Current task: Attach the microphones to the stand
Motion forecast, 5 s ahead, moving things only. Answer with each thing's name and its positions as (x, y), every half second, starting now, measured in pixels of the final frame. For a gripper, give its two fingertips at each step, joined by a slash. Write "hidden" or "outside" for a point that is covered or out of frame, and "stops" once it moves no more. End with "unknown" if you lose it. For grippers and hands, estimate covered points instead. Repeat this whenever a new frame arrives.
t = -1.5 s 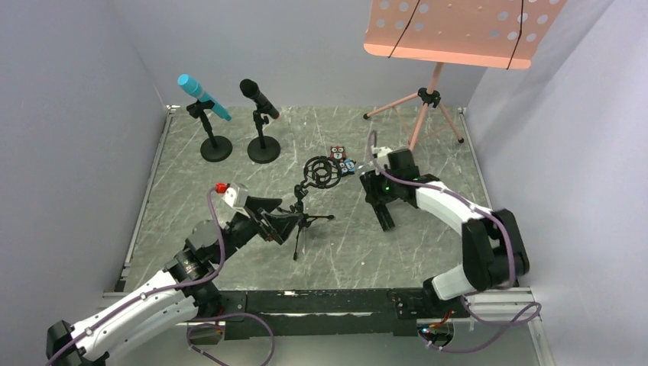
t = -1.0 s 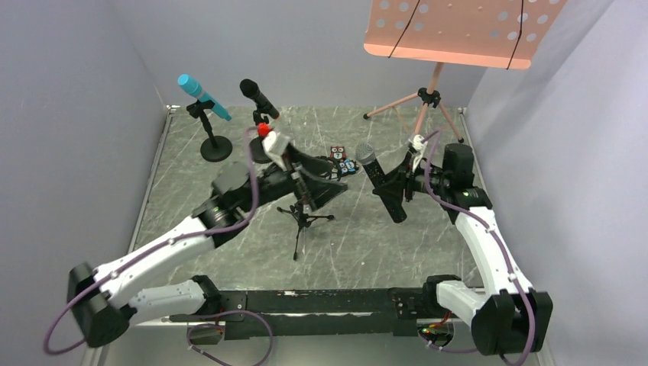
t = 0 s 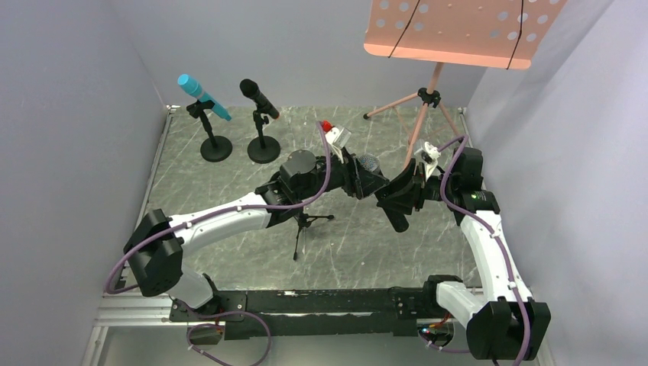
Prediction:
black microphone with silver mesh head: (385, 193) (385, 193) (385, 192) (385, 191) (384, 191) (361, 178) (329, 150) (317, 138) (320, 140) (322, 143) (323, 147)
robot's left gripper: (378, 171)/(389, 180) (384, 171)/(391, 179) (384, 174)/(391, 183) (386, 173)/(394, 183) (388, 174)/(393, 180) (365, 163)/(371, 171) (324, 129)/(333, 139) (320, 119)/(330, 128) (321, 124)/(329, 133) (329, 122)/(337, 131) (329, 132)/(336, 141)

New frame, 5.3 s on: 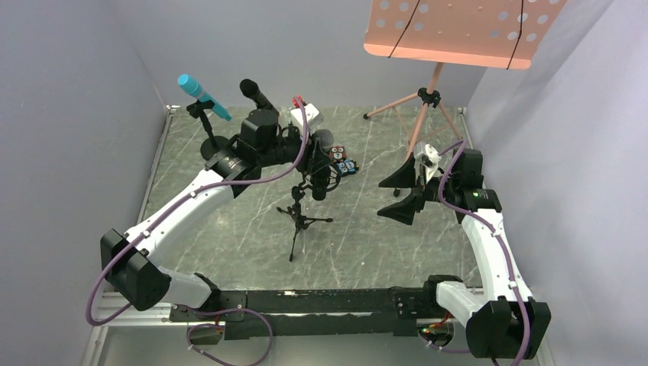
black microphone with silver mesh head: (321, 164) (320, 174) (319, 175) (319, 175) (319, 175) (319, 175) (320, 177) (327, 156) (328, 98) (323, 83) (327, 89)
black tripod stand with shock mount: (308, 203) (307, 204) (307, 204) (307, 204) (307, 204) (307, 204) (308, 204) (313, 185) (317, 131) (314, 116) (315, 120)
robot's left gripper: (326, 152)/(333, 160) (323, 163)/(330, 171) (307, 155)/(327, 175) (274, 174)/(297, 195) (274, 201)/(294, 222) (290, 197)/(302, 212) (301, 199)/(302, 200) (307, 180)/(308, 180) (313, 121)/(313, 121) (311, 104)/(312, 104) (312, 110)/(313, 110)

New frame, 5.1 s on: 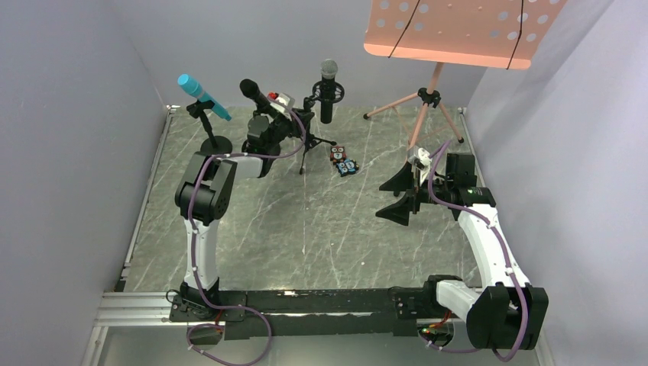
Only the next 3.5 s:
robot's left gripper: (311, 111)/(313, 113) (303, 114)/(317, 123) (282, 123)/(304, 136) (235, 141)/(261, 154) (205, 194)/(234, 199) stops
robot's right gripper: (376, 212)/(379, 188) (376, 212)/(380, 188) (377, 212)/(381, 187) (407, 188)/(426, 168) (451, 165)/(478, 172) (458, 166)/(484, 178) stops

